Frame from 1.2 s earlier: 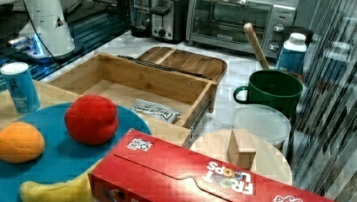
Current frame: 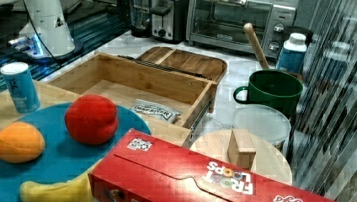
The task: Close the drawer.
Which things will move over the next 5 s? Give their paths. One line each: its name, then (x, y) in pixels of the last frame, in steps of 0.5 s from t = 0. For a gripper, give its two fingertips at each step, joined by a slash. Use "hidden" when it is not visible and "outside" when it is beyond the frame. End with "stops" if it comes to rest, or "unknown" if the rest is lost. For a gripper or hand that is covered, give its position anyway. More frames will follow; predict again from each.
wooden drawer with black handle: (135, 97) (135, 97) (135, 97) (133, 98) (130, 100) (127, 102) (114, 112) (95, 128) (81, 140) stops
small silver snack packet: (156, 112) (156, 112) (156, 112) (154, 113) (151, 115) (149, 118) hidden hidden hidden hidden hidden
black robot gripper: outside outside (186, 38)/(189, 39) (180, 46)/(183, 47) (171, 58)/(173, 59) (161, 71)/(164, 72) (153, 84)/(156, 85) (135, 98)/(139, 99) (121, 108)/(125, 109) stops

